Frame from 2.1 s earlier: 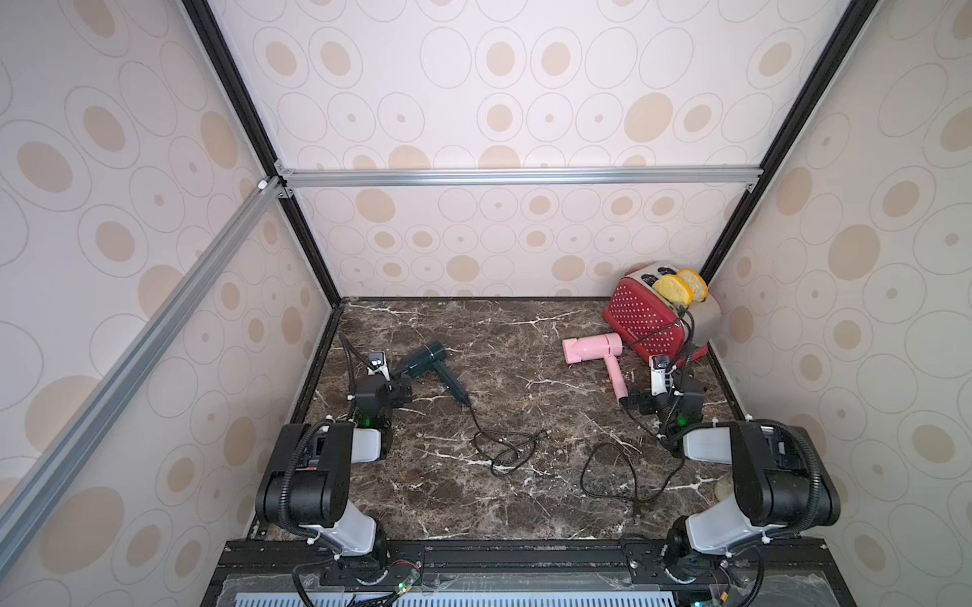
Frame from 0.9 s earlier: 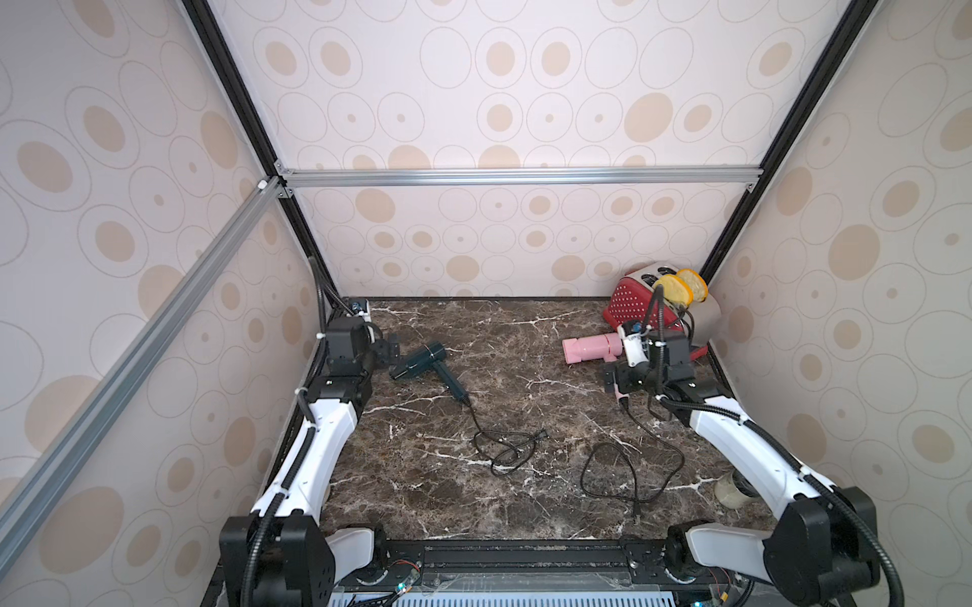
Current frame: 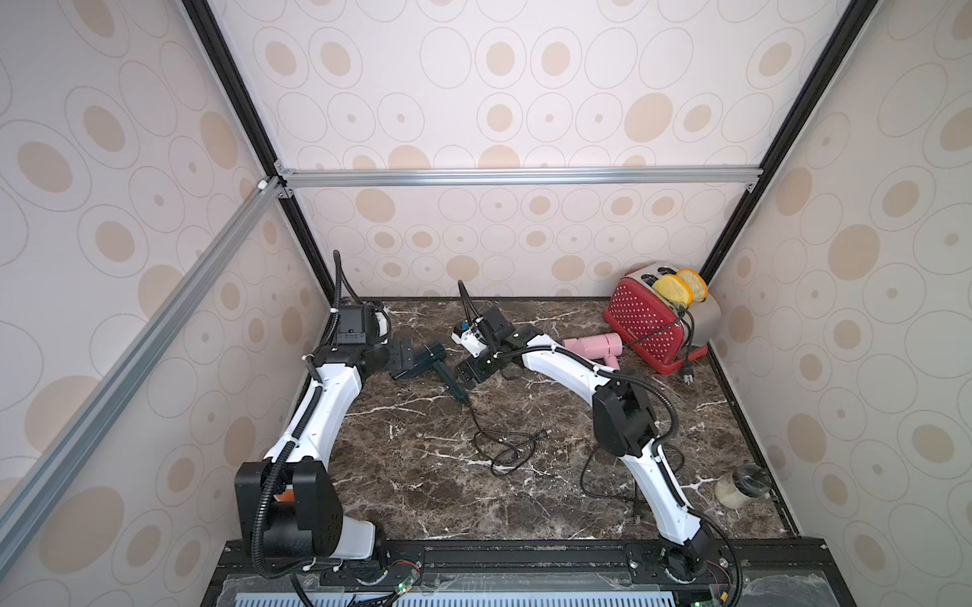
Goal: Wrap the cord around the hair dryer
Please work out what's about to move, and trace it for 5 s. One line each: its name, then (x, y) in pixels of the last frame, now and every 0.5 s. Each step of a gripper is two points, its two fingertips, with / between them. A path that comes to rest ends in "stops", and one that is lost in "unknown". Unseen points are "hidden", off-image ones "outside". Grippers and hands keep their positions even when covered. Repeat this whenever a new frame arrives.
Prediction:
dark green hair dryer: (431, 367) (433, 367) (448, 381) (477, 397) (485, 397) (489, 394) (492, 391) (493, 382) (492, 368) (492, 361) (492, 350)
black power cord: (503, 445) (503, 445) (513, 452) (539, 478) (547, 480) (549, 477) (552, 473) (557, 461) (565, 444) (567, 430) (575, 409)
left gripper: (413, 349)/(413, 366) (415, 351)/(415, 367) (415, 349)/(415, 366) (445, 364)/(443, 379) (463, 368)/(460, 384) (466, 365)/(461, 382) (468, 362)/(463, 380) (478, 350)/(473, 366) (494, 330)/(490, 344) (497, 324)/(494, 338) (498, 323)/(497, 338)
right gripper: (456, 372)/(466, 387) (447, 379)/(460, 393) (468, 390)/(480, 401) (501, 408)/(512, 419) (510, 409)/(521, 419) (513, 406)/(523, 417) (515, 404)/(526, 415) (521, 396)/(531, 406) (530, 382)/(538, 393) (533, 376)/(540, 387) (536, 367)/(542, 379)

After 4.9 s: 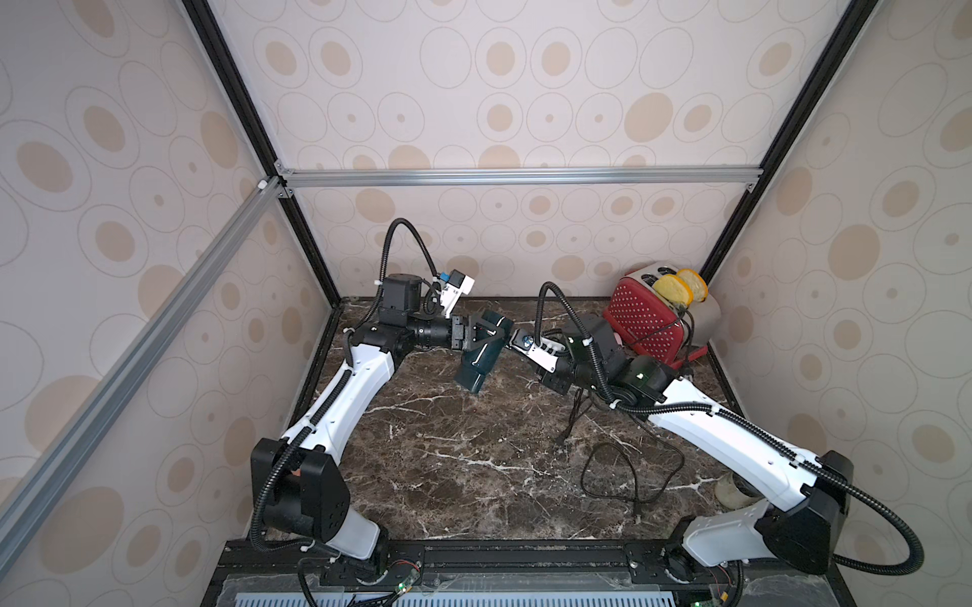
dark green hair dryer: (492, 351) (492, 349) (489, 352) (473, 344) (451, 323) (446, 294) (453, 268) (457, 255) (447, 241) (440, 234) (437, 227)
black power cord: (576, 410) (574, 408) (573, 409) (558, 401) (526, 383) (518, 359) (531, 335) (535, 324) (524, 312) (510, 303) (502, 295)
left gripper: (498, 323)/(497, 338) (500, 322)/(498, 338) (501, 324)/(499, 338) (484, 318)/(481, 333) (463, 300)/(463, 313) (460, 272)/(465, 282) (464, 248)/(474, 252) (467, 233)/(478, 237) (457, 219)/(469, 222) (450, 211)/(462, 215) (448, 204)/(460, 209)
right gripper: (536, 367)/(542, 379) (536, 364)/(541, 376) (534, 364)/(537, 376) (535, 357)/(542, 372) (537, 375)/(548, 392) (531, 392)/(542, 411) (532, 396)/(541, 415) (540, 398)/(546, 417) (527, 397)/(533, 418) (506, 394)/(513, 416) (499, 399)/(506, 419)

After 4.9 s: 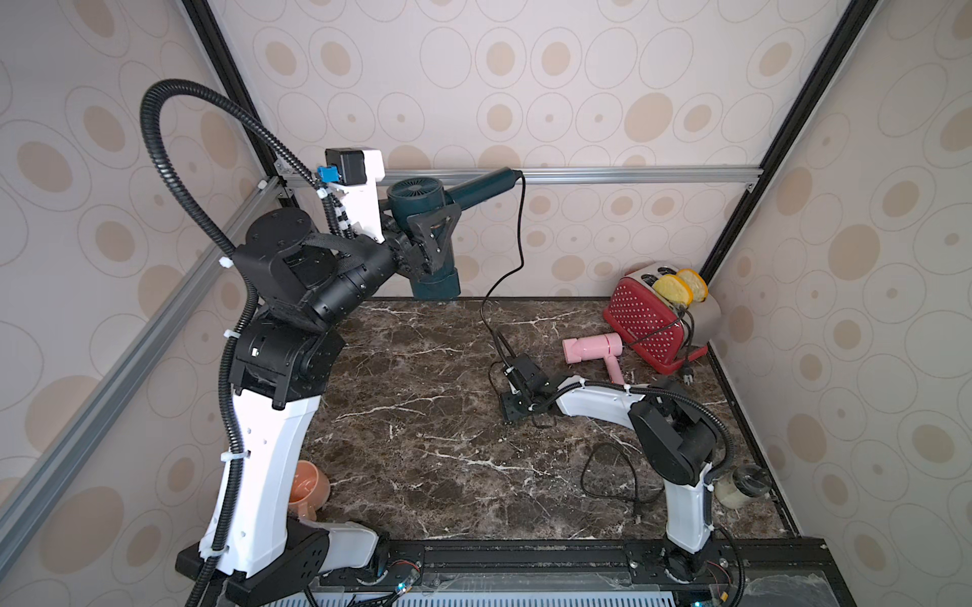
dark green hair dryer: (437, 228) (437, 225) (437, 239) (429, 206) (415, 179) (415, 164) (414, 150) (409, 138) (407, 135) (409, 144) (438, 211)
black power cord: (504, 296) (492, 291) (501, 303) (504, 273) (512, 241) (502, 233) (496, 222) (499, 206) (501, 203) (518, 220) (539, 276)
left gripper: (448, 205)/(460, 209) (447, 200)/(459, 205) (445, 214)/(457, 220) (430, 183)/(444, 188) (412, 155)/(427, 157) (413, 139)/(428, 140) (411, 123)/(427, 122) (404, 110)/(421, 109) (402, 108)/(419, 106) (408, 118)/(424, 118) (445, 188)/(458, 192)
right gripper: (501, 402)/(509, 422) (489, 388)/(497, 405) (495, 404)/(504, 422) (489, 393)/(496, 410) (491, 385)/(497, 402) (502, 395)/(510, 410) (506, 394)/(516, 408) (500, 375)/(510, 388) (502, 375)/(510, 386) (521, 382)/(526, 391) (540, 350)/(542, 356)

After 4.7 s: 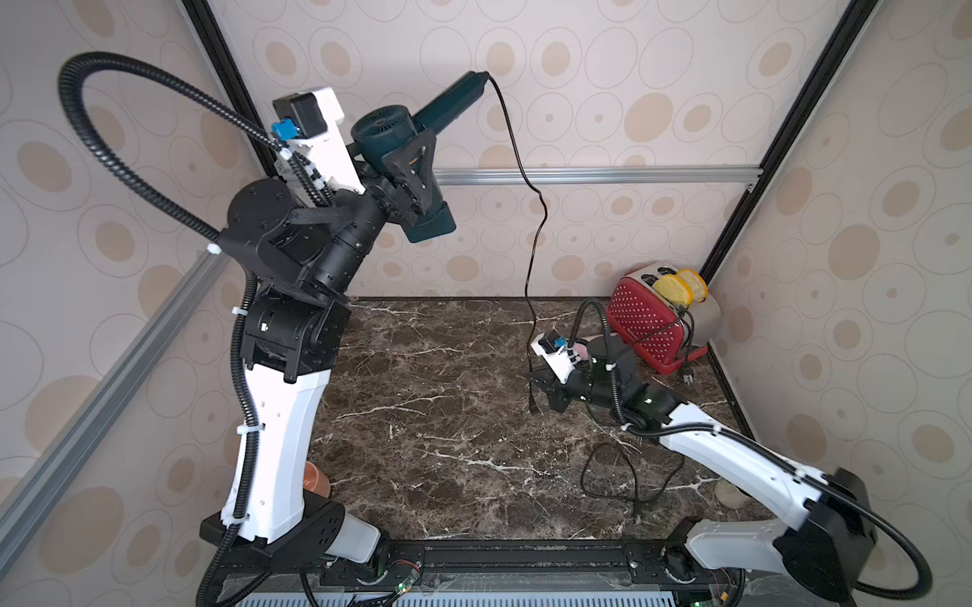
dark green hair dryer: (415, 158) (454, 246) (492, 331) (508, 353) (510, 293) (490, 250) (472, 252) (464, 317) (492, 363) (510, 339) (492, 277)
black power cord: (530, 238) (545, 301) (560, 358) (573, 338) (601, 288) (557, 272) (529, 307) (537, 328) (551, 337) (566, 309) (562, 268)
left gripper: (419, 134)/(434, 135) (462, 224)/(473, 229) (503, 310)/(509, 319) (511, 333)/(519, 344) (497, 281)/(508, 289) (485, 240)/(497, 244) (481, 241)/(489, 247) (479, 305)/(480, 317) (506, 346)/(512, 357) (509, 325)/(519, 335) (491, 269)/(502, 275)
right gripper: (532, 373)/(535, 379) (545, 334)/(547, 340) (558, 293)/(560, 299) (573, 232)/(576, 236) (565, 290)/(566, 296) (560, 335)/(561, 341) (560, 371)/(561, 377) (570, 325)/(572, 330) (552, 242)/(555, 246) (545, 257)/(548, 262) (542, 305)/(543, 311)

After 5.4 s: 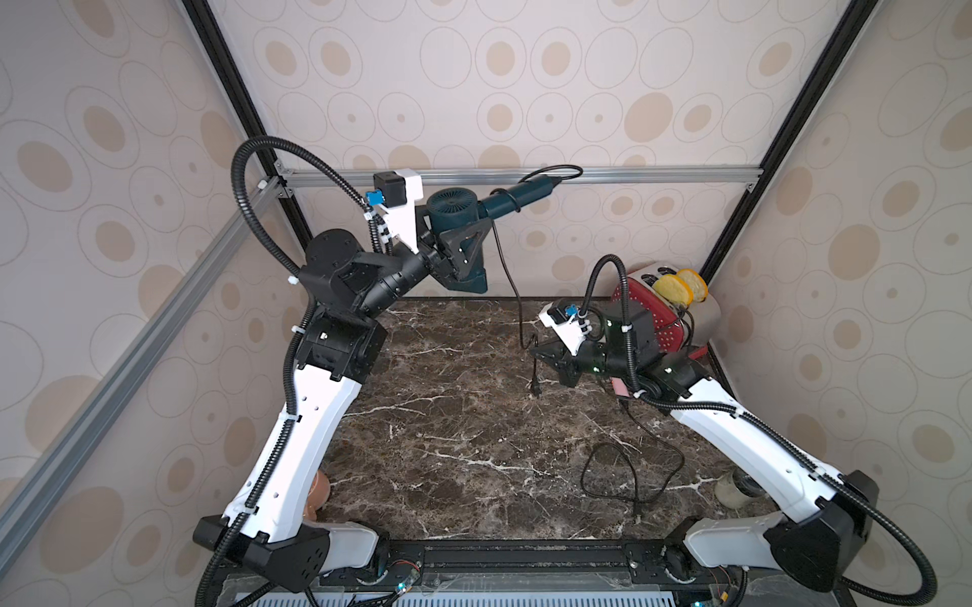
dark green hair dryer: (472, 228) (451, 243) (448, 320) (475, 363) (498, 325) (480, 261) (461, 236) (456, 284) (451, 323) (477, 339) (490, 310)
black power cord: (522, 263) (507, 301) (519, 314) (541, 320) (554, 285) (541, 246) (518, 253) (511, 291) (513, 308) (533, 310) (545, 286)
left gripper: (478, 219)/(491, 223) (460, 234)/(472, 238) (463, 313)/(466, 325) (480, 348)/(489, 358) (492, 308)/(503, 317) (471, 249)/(483, 255) (462, 222)/(474, 227) (465, 270)/(474, 276) (466, 313)/(471, 323) (484, 327)/(493, 336) (486, 297)/(497, 304)
right gripper: (532, 348)/(533, 354) (536, 389)/(537, 395) (556, 328)/(557, 334) (556, 229)/(559, 234) (530, 243)/(533, 247) (541, 291)/(542, 296) (534, 332)/(536, 338) (533, 337)/(535, 344) (542, 302)/(544, 308) (543, 266)/(545, 271) (535, 267)/(537, 272)

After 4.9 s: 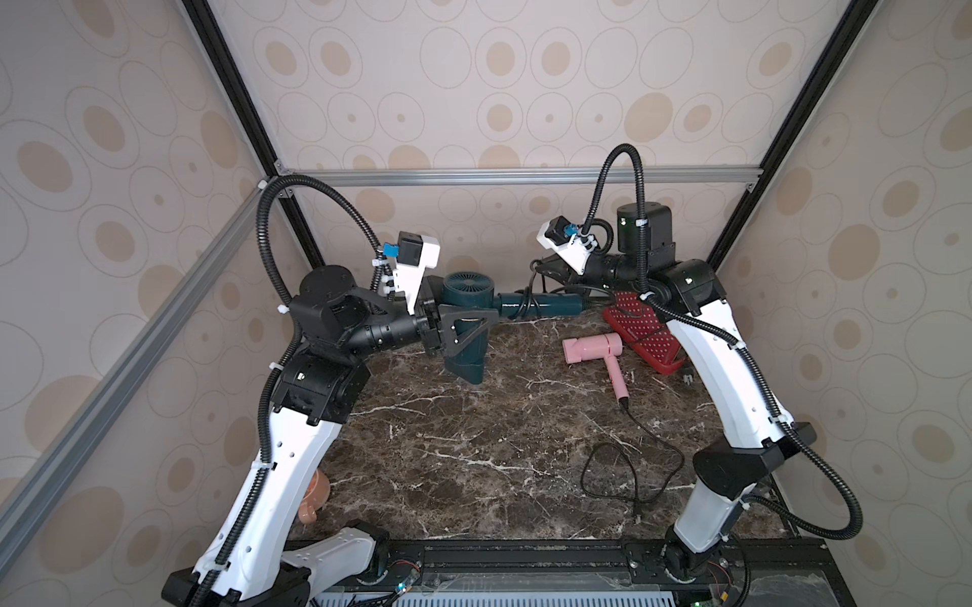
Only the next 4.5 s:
dark green hair dryer: (491, 319) (488, 273) (494, 244) (497, 223) (490, 213) (478, 234) (486, 300) (498, 327) (505, 311) (511, 301)
black power cord: (544, 293) (550, 258) (552, 233) (550, 212) (543, 202) (533, 233) (534, 288) (547, 304) (560, 294) (569, 287)
left gripper: (488, 307)/(498, 314) (478, 259)/(491, 266) (483, 227)/(495, 232) (484, 203)/(497, 208) (481, 196)/(493, 200) (480, 220)/(491, 225) (497, 286)/(505, 294) (508, 310)/(516, 320) (511, 289)/(520, 298) (511, 277)/(521, 286)
right gripper: (533, 264)/(535, 269) (545, 281)/(547, 285) (543, 276)/(545, 281) (533, 266)/(535, 270) (521, 282)/(523, 286) (528, 307)/(530, 312) (540, 302)/(541, 307) (550, 283)/(552, 289) (561, 276)/(563, 284) (570, 271)/(572, 285)

